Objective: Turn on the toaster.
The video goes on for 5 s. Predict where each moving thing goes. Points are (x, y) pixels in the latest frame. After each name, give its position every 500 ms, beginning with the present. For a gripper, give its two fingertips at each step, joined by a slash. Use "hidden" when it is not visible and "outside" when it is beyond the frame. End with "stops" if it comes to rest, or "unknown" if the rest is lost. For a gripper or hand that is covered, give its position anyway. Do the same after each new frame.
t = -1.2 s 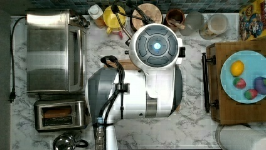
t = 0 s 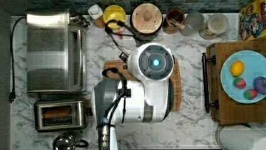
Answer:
robot gripper: (148, 81)/(147, 85) (133, 89)/(132, 93) (117, 97)/(118, 101) (102, 106)/(104, 109) (95, 110)/(98, 113) (91, 112)/(94, 115) (89, 111)/(91, 114) (88, 110)/(90, 112) (89, 108)/(91, 111) (91, 107)/(93, 110) (93, 106)/(95, 109)

